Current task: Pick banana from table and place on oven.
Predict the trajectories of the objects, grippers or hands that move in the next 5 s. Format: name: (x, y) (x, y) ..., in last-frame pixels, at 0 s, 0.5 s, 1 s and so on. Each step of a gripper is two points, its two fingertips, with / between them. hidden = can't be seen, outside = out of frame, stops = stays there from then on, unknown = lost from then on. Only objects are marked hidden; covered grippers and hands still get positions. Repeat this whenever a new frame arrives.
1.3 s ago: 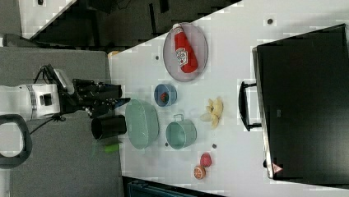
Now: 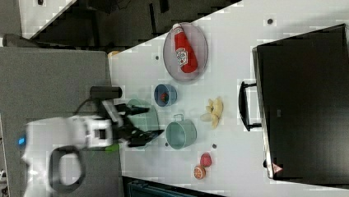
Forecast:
plush peeled banana: (214, 112) (214, 112) (214, 112) (214, 110) (213, 107) (195, 104) (168, 103) (142, 101) (204, 105) (278, 112) (287, 118)
black two-finger gripper: (151, 109)/(164, 131) (175, 105)/(189, 123) (197, 107)/(210, 124) (207, 111)/(217, 125) (206, 108)/(212, 116) (187, 105)/(192, 113) (160, 103)/(166, 113) (132, 101)/(139, 113) (192, 106)/(200, 119) (251, 111)/(260, 125) (217, 108)/(230, 126)

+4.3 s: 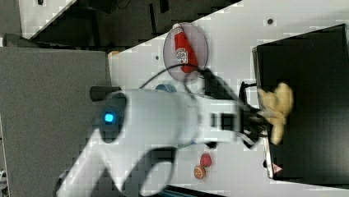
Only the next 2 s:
plush peeled banana: (275, 110) (283, 116) (292, 121) (301, 127) (301, 127)
black two-finger gripper: (263, 112)/(270, 125) (229, 109)/(241, 126) (195, 106)/(211, 127) (162, 103)/(181, 128) (105, 113)/(121, 139)

